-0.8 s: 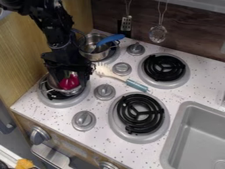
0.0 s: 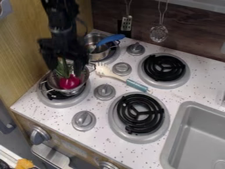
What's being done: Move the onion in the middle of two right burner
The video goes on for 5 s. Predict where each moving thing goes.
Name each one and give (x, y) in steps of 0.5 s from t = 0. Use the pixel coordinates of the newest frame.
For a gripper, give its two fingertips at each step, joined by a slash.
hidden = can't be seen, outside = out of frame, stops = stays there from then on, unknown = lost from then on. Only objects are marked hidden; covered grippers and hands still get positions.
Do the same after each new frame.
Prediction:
red toy onion with green leaves: (67, 76) (66, 76) (66, 76) (66, 77) (63, 76) (63, 64) (83, 54) (113, 57) (139, 69) (156, 78) (166, 83)
black robot gripper: (52, 70)/(79, 74) (51, 68)/(75, 73) (50, 66)/(71, 72) (57, 72)/(65, 74) (58, 71)/(63, 73) (58, 57)/(63, 59) (79, 47)/(84, 49) (110, 50)/(116, 51) (137, 64)/(142, 65) (154, 73)/(159, 74) (163, 78)/(169, 79)

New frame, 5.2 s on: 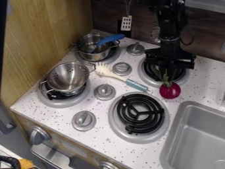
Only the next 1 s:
black robot gripper: (165, 79)/(171, 80) (157, 79)/(174, 80) (146, 70)/(172, 72)

